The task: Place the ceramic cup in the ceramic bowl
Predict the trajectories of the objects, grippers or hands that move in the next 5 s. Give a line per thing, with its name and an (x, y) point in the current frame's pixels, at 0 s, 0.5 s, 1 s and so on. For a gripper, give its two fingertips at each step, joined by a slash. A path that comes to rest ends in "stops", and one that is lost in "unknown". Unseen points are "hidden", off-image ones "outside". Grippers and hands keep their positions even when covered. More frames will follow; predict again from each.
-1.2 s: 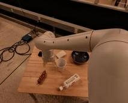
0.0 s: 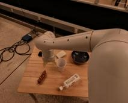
translucent white cup: (61, 65) (61, 65) (61, 65) (61, 65) (61, 65) (61, 65) (61, 65) (61, 65) (64, 64) (68, 60) (72, 56)
robot's right gripper: (45, 67)/(58, 66) (45, 67)/(58, 66) (45, 67)/(58, 66) (45, 67)/(58, 66) (46, 67)/(58, 66) (50, 65)/(62, 63) (52, 64)/(63, 62) (53, 66)/(64, 64) (57, 67)/(63, 65) (62, 62)/(63, 62) (67, 58)/(68, 57)

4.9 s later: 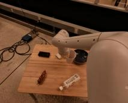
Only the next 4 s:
translucent white cup: (71, 57) (78, 52) (83, 49) (84, 51) hidden hidden hidden hidden hidden
robot's right gripper: (66, 58)/(67, 58) (72, 54)/(73, 54) (78, 51)/(79, 51) (79, 51)/(80, 51) (78, 53)/(79, 53) (75, 54)/(82, 53) (72, 53)/(83, 52) (72, 52)/(84, 51) (72, 50)/(84, 49)

